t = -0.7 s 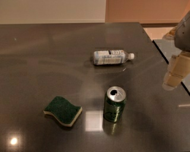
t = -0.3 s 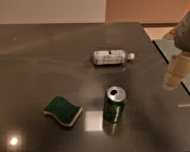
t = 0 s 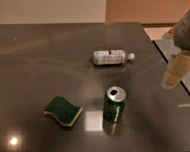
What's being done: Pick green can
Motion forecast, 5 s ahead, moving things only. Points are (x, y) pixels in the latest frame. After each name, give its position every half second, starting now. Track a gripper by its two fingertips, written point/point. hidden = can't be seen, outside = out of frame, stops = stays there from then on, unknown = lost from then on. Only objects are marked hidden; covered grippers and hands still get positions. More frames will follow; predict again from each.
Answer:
green soda can: (115, 104) (115, 104) (115, 104) (115, 104) (115, 104) (115, 104) (115, 104) (115, 103) (118, 99) (121, 95) (125, 91)
robot gripper: (162, 37)/(166, 88) (148, 41)/(156, 92) (134, 50)/(145, 103) (122, 61)/(137, 115) (116, 69)/(133, 124) (112, 75)/(129, 131) (109, 82)/(121, 128) (109, 87)/(115, 120) (112, 84)/(116, 111) (115, 81)/(118, 104) (118, 79)/(124, 100)

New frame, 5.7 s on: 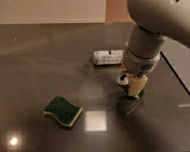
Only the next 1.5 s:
green soda can: (131, 86) (130, 85) (128, 84) (120, 86)
robot gripper: (122, 76)/(131, 95) (124, 76)/(129, 95) (122, 76)/(125, 94) (115, 68)/(130, 106)

